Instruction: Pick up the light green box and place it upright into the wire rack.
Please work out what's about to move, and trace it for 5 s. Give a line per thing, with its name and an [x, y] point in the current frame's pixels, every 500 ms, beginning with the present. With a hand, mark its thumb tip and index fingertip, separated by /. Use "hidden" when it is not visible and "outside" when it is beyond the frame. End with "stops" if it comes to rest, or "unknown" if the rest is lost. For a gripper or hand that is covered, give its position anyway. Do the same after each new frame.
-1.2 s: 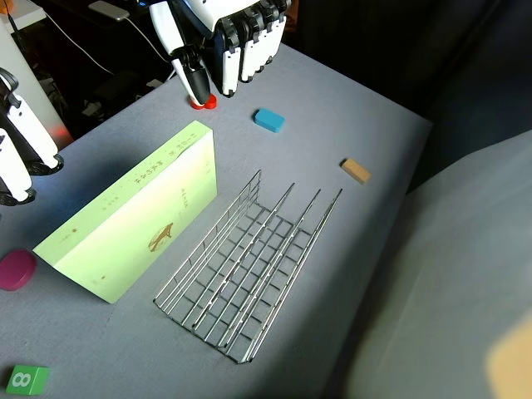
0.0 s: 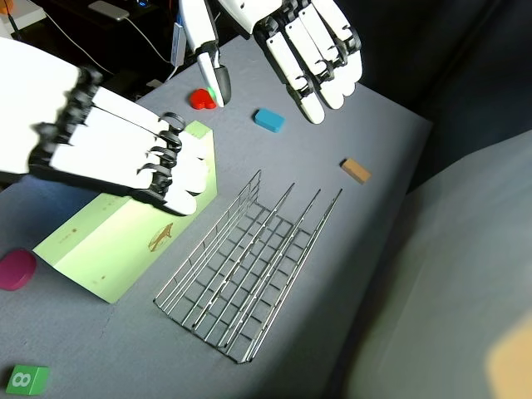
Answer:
light green box: [137, 209] [137, 209] [137, 209] [139, 210] [132, 207] [119, 200] [126, 179] [173, 175] [194, 179] [205, 186] [211, 206]
left robot hand: [104, 158]/[202, 150] [119, 152]/[218, 150] [130, 157]/[223, 165] [135, 167]/[205, 177] [130, 163]/[186, 172] [118, 151]/[174, 162] [113, 111]/[186, 116] [166, 104]/[236, 105] [187, 117]/[256, 117] [198, 133]/[266, 134] [206, 160]/[270, 163]
right robot hand: [224, 104]/[318, 121] [235, 106]/[323, 124] [252, 105]/[337, 121] [266, 101]/[345, 116] [268, 99]/[344, 116] [267, 98]/[341, 119] [269, 97]/[346, 115] [269, 97]/[345, 116] [271, 96]/[347, 115] [273, 95]/[350, 113] [276, 94]/[351, 112]

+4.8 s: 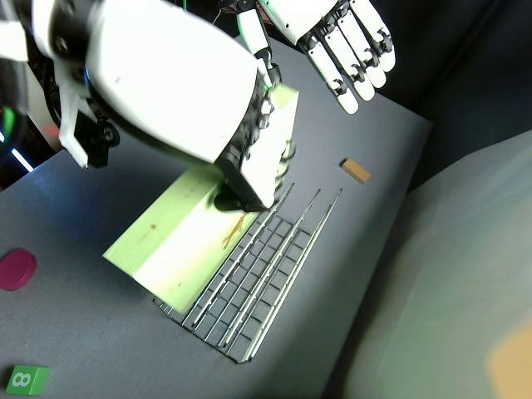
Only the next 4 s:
light green box: [207, 199] [218, 216] [224, 224] [224, 231] [219, 236] [223, 230] stops
left robot hand: [202, 151]/[268, 155] [212, 173]/[274, 175] [216, 181]/[274, 185] [216, 189]/[272, 194] [212, 193]/[265, 199] [209, 191]/[273, 199] [199, 187]/[287, 197] [125, 177]/[204, 191] [51, 166]/[122, 185]
right robot hand: [276, 93]/[352, 111] [275, 96]/[350, 112] [266, 96]/[342, 114] [256, 101]/[333, 123] [242, 109]/[318, 134] [231, 114]/[308, 140] [230, 114]/[306, 141] [223, 118]/[282, 137] [215, 122]/[258, 133]

